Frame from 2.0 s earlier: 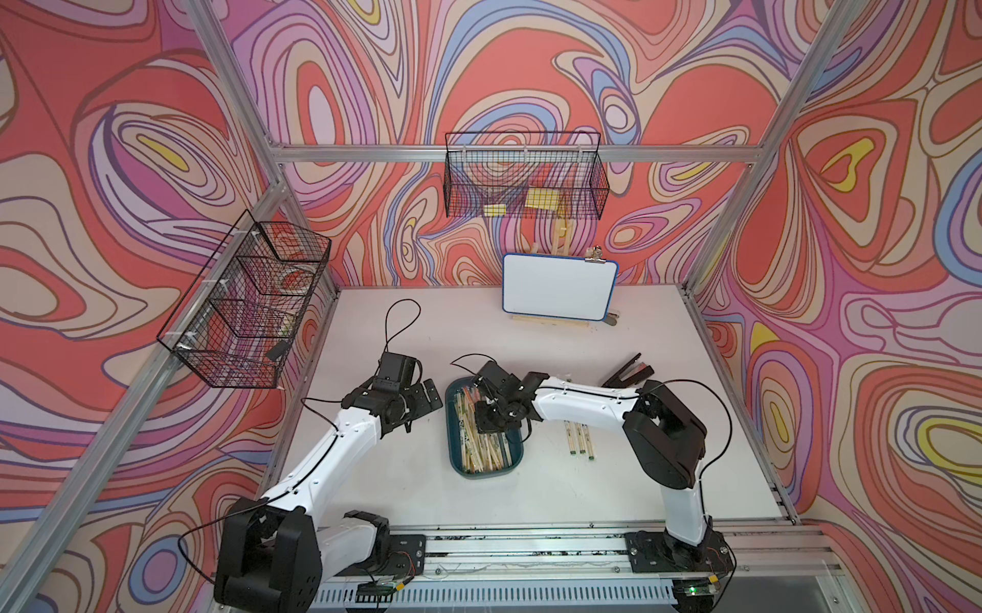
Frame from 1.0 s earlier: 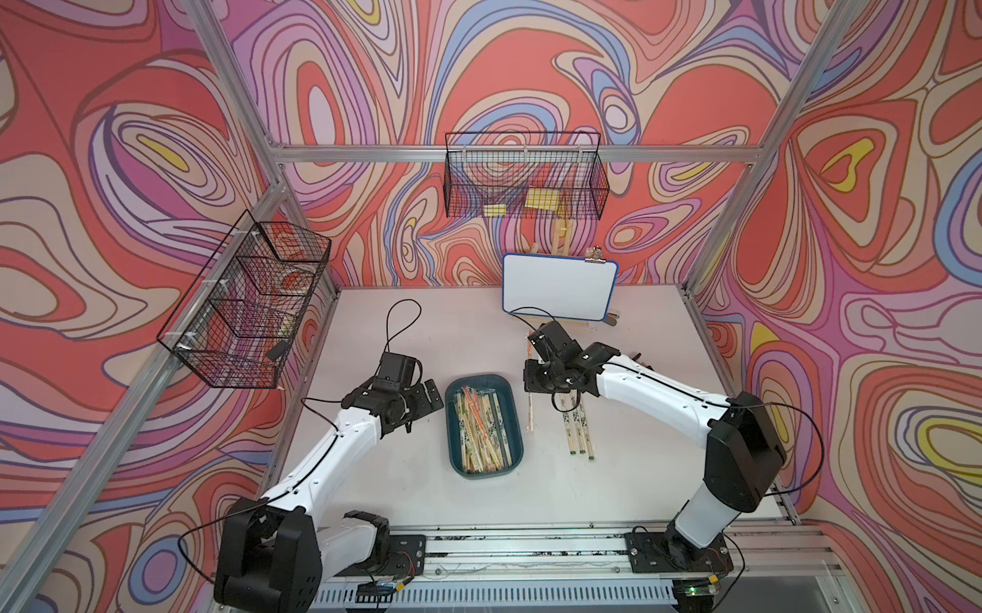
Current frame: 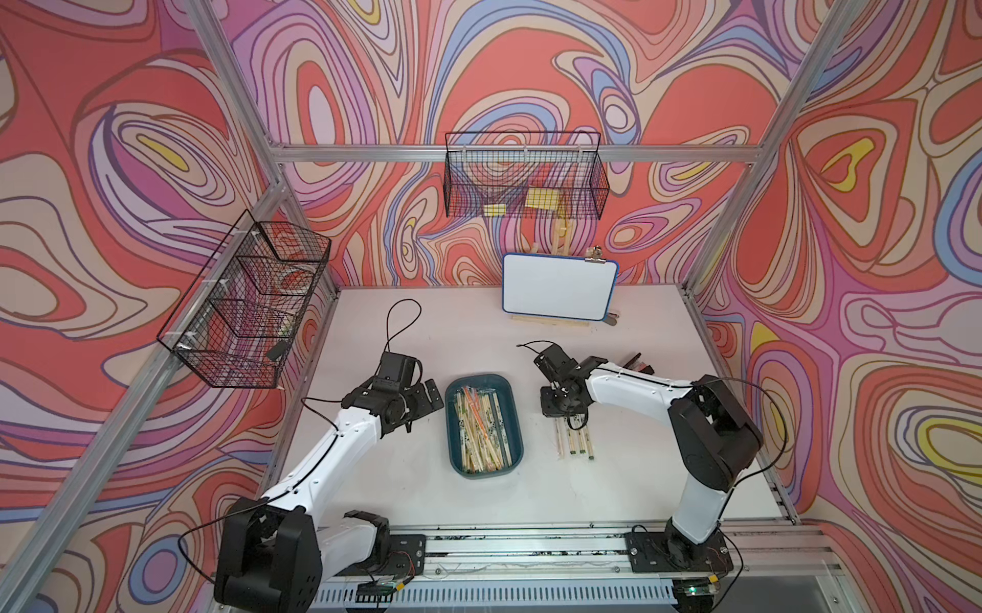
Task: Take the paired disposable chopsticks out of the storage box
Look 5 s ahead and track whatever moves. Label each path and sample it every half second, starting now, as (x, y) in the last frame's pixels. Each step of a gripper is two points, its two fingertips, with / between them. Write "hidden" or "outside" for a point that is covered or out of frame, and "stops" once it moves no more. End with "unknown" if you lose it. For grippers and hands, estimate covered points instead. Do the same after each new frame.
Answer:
red-printed wrapped chopstick pair: (480, 426) (480, 426) (480, 426) (480, 426) (480, 426) (480, 426) (480, 426) (483, 426) (486, 425) (488, 422) (505, 416)
robot's right gripper: (552, 410)/(557, 410) (550, 406)/(563, 406) (500, 389)/(511, 389) (484, 417)/(495, 416) (479, 422)/(489, 420) (475, 423)/(485, 421) (478, 426)/(482, 426) (480, 424)/(487, 423) (484, 424)/(490, 423) (488, 425)/(490, 425) (490, 416)/(492, 415)

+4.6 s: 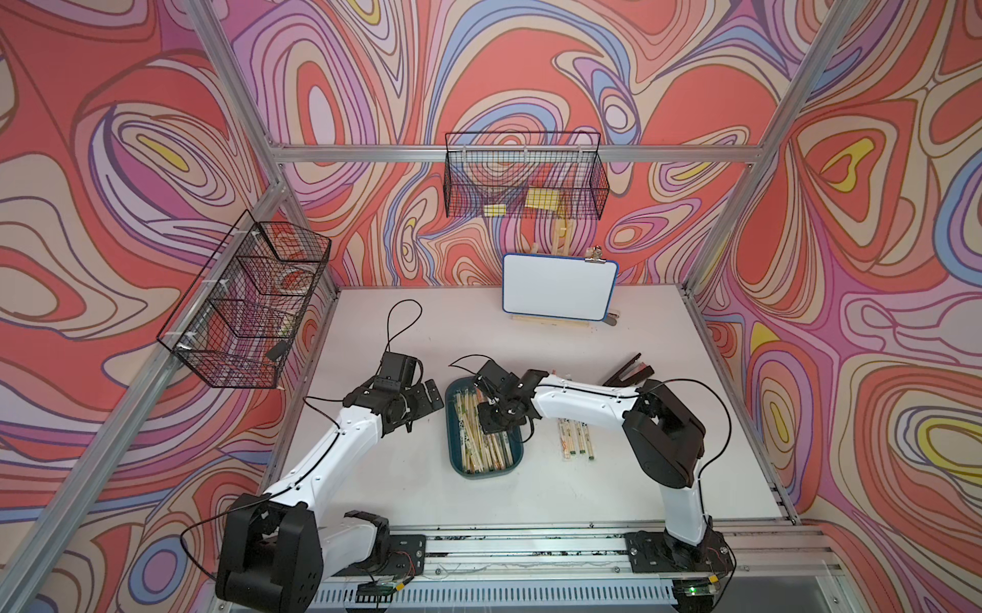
red-printed wrapped chopstick pair: (488, 421) (509, 414) (530, 407) (543, 409) stops
red-printed wrapped chopstick pair: (489, 428) (489, 428) (489, 428) (489, 428) (489, 428) (489, 428) (489, 428) (489, 428) (489, 428) (503, 411) (516, 395)
robot's right gripper: (488, 426)/(490, 425) (491, 409)/(493, 409) (533, 385)/(535, 385) (540, 405)/(543, 405) (545, 407)/(552, 407) (540, 397)/(552, 397) (485, 412)/(496, 411) (484, 425)/(493, 424) (483, 428)/(490, 427) (485, 426)/(488, 426) (491, 408)/(494, 408)

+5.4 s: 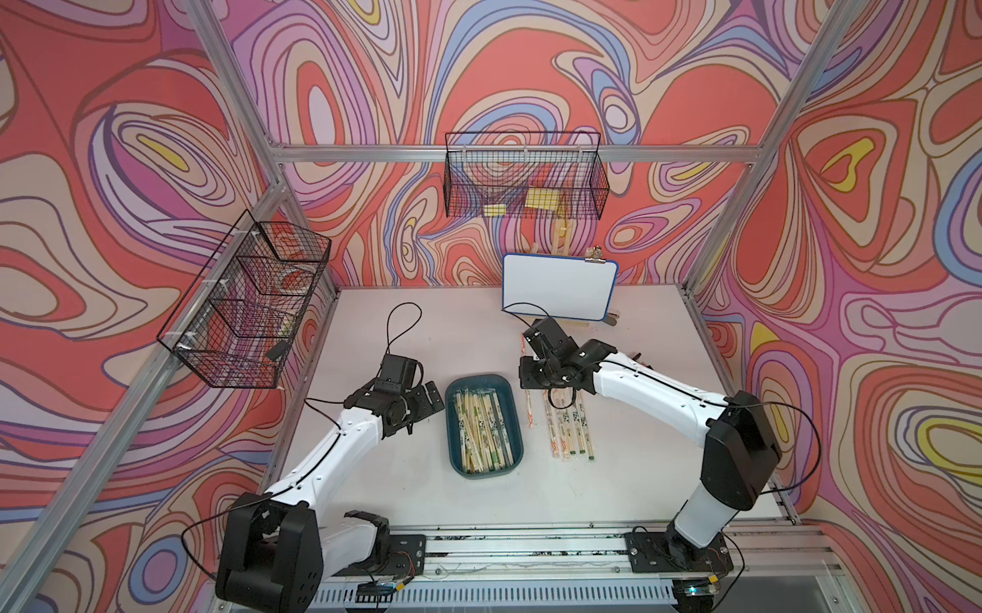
red-printed wrapped chopstick pair: (526, 382) (534, 402) (538, 413) stops
robot's right gripper: (523, 377)/(526, 378) (533, 405)/(535, 405) (537, 408)/(539, 407) (532, 410)/(545, 409) (513, 392)/(528, 392) (477, 429)/(489, 426) (470, 440)/(481, 438) (470, 442)/(477, 440) (470, 444)/(473, 444) (475, 437)/(478, 437) (476, 430)/(481, 429)

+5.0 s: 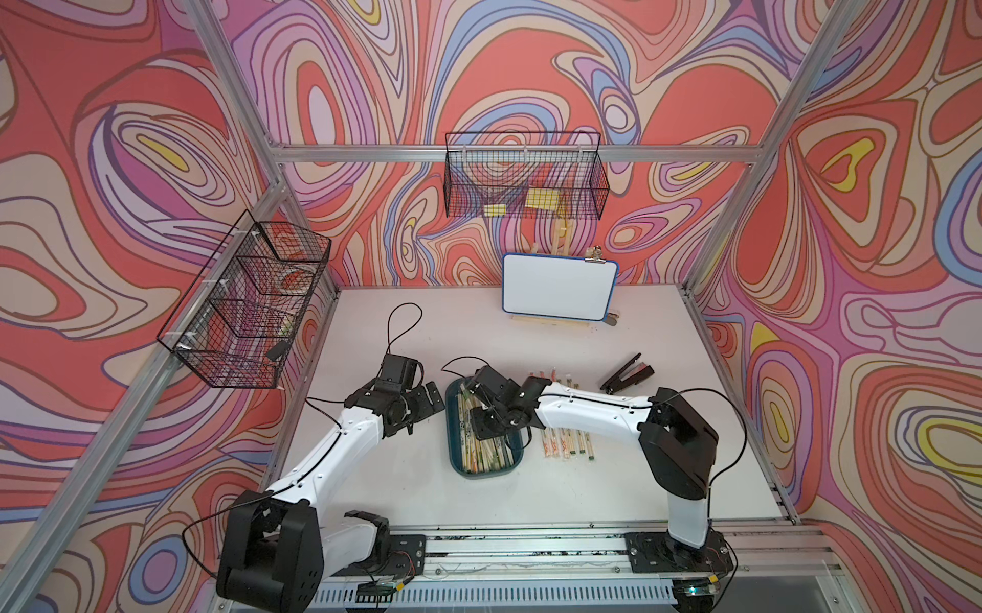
pale wrapped chopstick pair: (477, 429) (477, 429) (477, 429) (477, 429) (476, 425) (499, 398) (515, 406) (528, 413) stops
robot's right gripper: (476, 430)/(481, 429) (477, 430)/(484, 429) (472, 431)/(479, 429) (473, 431)/(478, 430) (472, 425)/(477, 424) (493, 390)/(498, 389) (524, 399)/(527, 399) (528, 411)/(531, 411) (528, 416)/(537, 415) (519, 428)/(529, 427) (506, 425)/(516, 424)

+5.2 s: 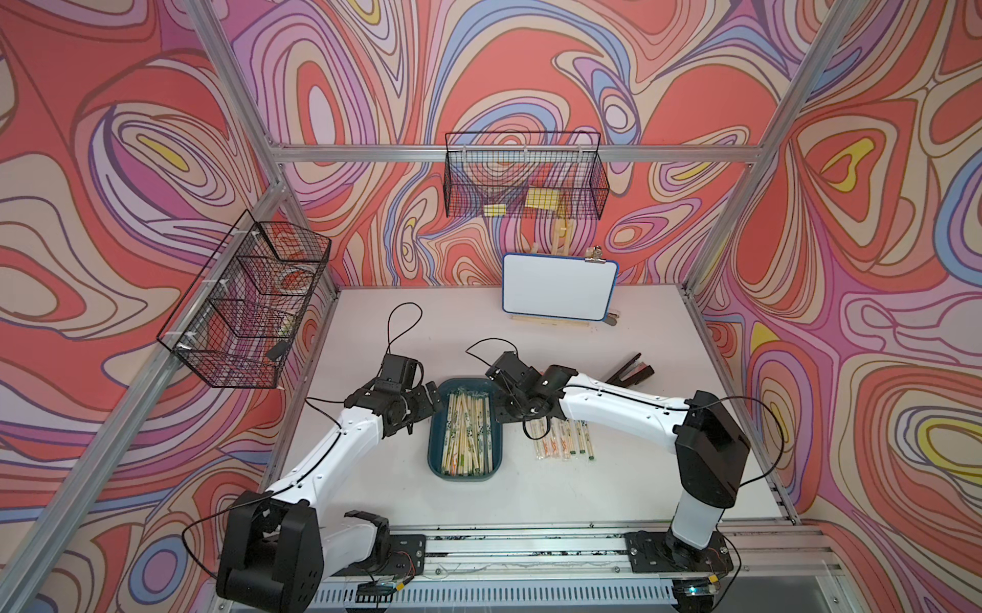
green-tipped wrapped chopstick pair: (471, 431) (471, 431) (471, 431) (471, 431) (471, 431) (471, 430) (475, 421) (503, 391) (519, 412) stops
robot's right gripper: (496, 411)/(506, 410) (472, 409)/(481, 408) (465, 418)/(474, 417) (465, 424)/(472, 424) (468, 424)/(470, 423) (466, 418)/(469, 417) (468, 416)/(471, 416) (506, 373)/(509, 373) (516, 405)/(518, 405) (518, 408)/(522, 408) (516, 408)/(531, 408)

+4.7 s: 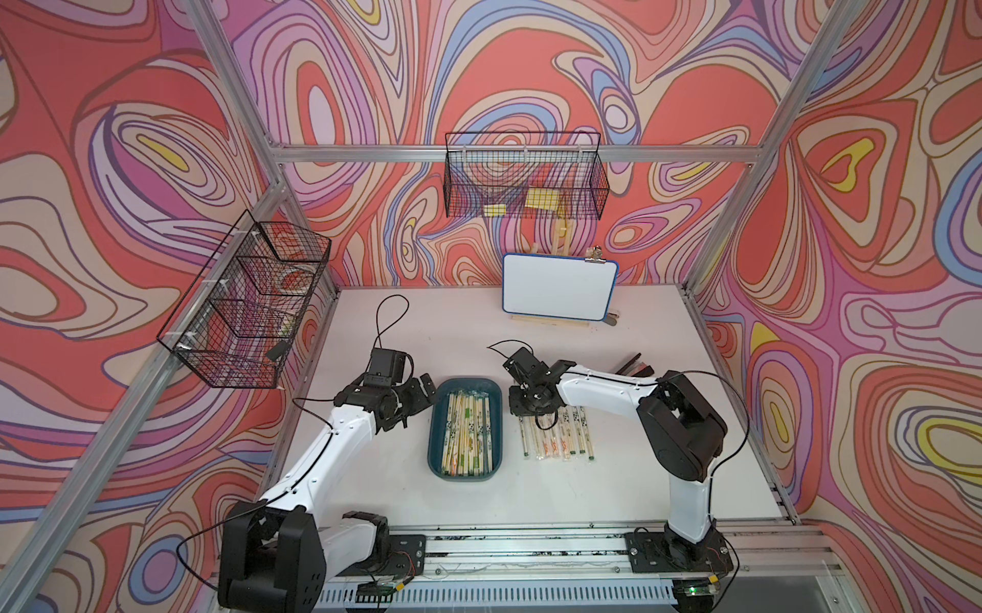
teal storage box: (465, 428) (465, 428) (453, 430) (453, 431) (443, 433) stops
robot's left gripper: (403, 412)/(436, 393) (401, 412)/(435, 393) (400, 414)/(434, 394) (408, 416)/(444, 400) (411, 424)/(448, 408) (414, 417)/(439, 409) (424, 421)/(436, 419) (420, 424)/(430, 423) (419, 431)/(429, 429) (423, 436)/(429, 435) (427, 435)/(428, 435)
robot's right gripper: (516, 408)/(525, 408) (513, 406)/(530, 407) (489, 421)/(507, 420) (496, 432)/(514, 431) (480, 445)/(497, 443) (488, 432)/(506, 430) (500, 429)/(518, 428) stops

